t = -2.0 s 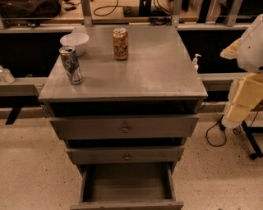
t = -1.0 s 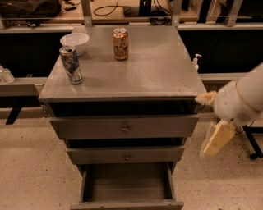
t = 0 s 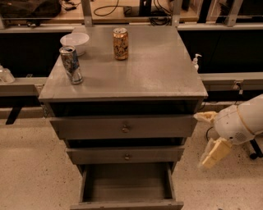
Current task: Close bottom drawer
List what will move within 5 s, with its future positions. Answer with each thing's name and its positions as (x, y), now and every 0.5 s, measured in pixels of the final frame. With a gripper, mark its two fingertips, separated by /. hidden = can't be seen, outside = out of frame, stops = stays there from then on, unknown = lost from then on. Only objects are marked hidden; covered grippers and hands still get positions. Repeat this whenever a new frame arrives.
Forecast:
robot gripper: (194, 116)/(200, 167) (190, 120)/(196, 171) (185, 125)/(192, 176) (179, 128)/(181, 174) (173, 141)/(168, 185) (171, 141)/(167, 186) (158, 148)/(154, 193) (142, 156)/(139, 201) (135, 162)/(133, 203) (128, 173)/(126, 203) (120, 194)/(120, 201)

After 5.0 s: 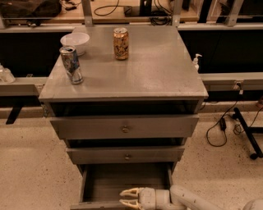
robot gripper: (120, 194)/(120, 201) (117, 201)/(117, 203) (117, 202)/(117, 204) (116, 204)/(116, 206) outside outside outside outside outside outside outside

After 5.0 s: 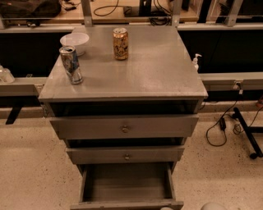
grey wooden drawer: (127, 187) (127, 184) (127, 181) (127, 178) (127, 177) (127, 175) (127, 173) (127, 171) (127, 170) (127, 168) (127, 166)
robot gripper: outside outside outside (114, 207)/(114, 208) (116, 201)/(116, 203) (118, 195)/(118, 197) (119, 192)/(119, 194) (120, 188)/(120, 191) (121, 185)/(121, 187) (123, 181)/(123, 183) (123, 179)/(123, 181)

